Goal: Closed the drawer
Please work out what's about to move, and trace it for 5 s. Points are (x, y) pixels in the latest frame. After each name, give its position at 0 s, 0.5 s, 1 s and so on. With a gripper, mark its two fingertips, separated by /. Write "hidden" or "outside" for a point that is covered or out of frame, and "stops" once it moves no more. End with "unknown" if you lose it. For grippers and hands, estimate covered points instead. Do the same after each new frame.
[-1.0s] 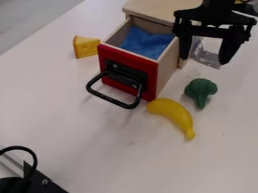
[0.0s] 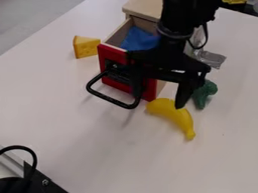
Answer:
red-fronted wooden drawer with black handle: (136, 60) (140, 57) (143, 55) (149, 49) (156, 39) (156, 38) (157, 37) (159, 34) (161, 31) stops
black robot gripper: (137, 97)/(178, 108) (129, 89)/(166, 98) (121, 80)/(153, 88) (123, 71)/(153, 78) (131, 60)/(160, 67) (132, 59)/(161, 66) (133, 57)/(162, 64) (136, 53)/(164, 60) (129, 55)/(158, 59) (122, 52)/(154, 56) (127, 39)/(162, 45)

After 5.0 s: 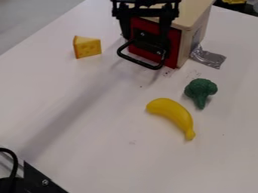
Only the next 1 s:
black robot gripper: (127, 39)/(162, 45) (144, 48)/(180, 55) (150, 50)/(189, 57)

